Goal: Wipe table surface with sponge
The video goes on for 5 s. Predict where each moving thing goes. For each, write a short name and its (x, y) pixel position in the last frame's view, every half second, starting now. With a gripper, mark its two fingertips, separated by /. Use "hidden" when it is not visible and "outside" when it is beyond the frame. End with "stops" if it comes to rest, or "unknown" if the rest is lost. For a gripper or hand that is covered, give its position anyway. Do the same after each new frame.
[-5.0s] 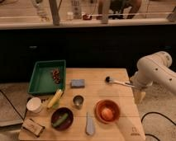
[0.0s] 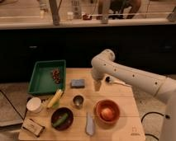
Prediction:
robot's right gripper: (96, 91)/(92, 75) (94, 90)/(89, 74) (92, 89)/(87, 74) (90, 89)/(85, 75) (89, 90)/(83, 76) (87, 90)/(81, 77) (87, 91)/(80, 78) (87, 91)/(80, 78) (86, 91)/(79, 79) stops

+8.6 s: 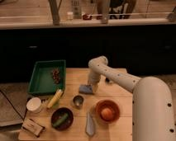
blue-gray sponge: (86, 89) (89, 86) (87, 83) (83, 88) (89, 91) (92, 87) (89, 83) (81, 86) (88, 87) (94, 84) (91, 84)
robot's right gripper: (91, 90)/(90, 89) (94, 87)/(93, 86) (91, 84)/(91, 83) (87, 87)/(86, 87) (93, 92)/(93, 91) (98, 85)/(98, 84) (92, 82)/(91, 81) (85, 85)/(84, 84) (93, 87)/(92, 86) (99, 83)/(98, 82) (89, 81)/(89, 81)

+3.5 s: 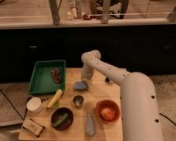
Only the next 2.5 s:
blue-gray sponge: (81, 86) (88, 87) (94, 84) (91, 84) (89, 87) (87, 90)
robot's right gripper: (85, 85)/(84, 84) (93, 87)/(92, 86) (99, 83)/(98, 82) (89, 81)/(89, 81) (84, 85)/(83, 84) (93, 89)/(92, 88)

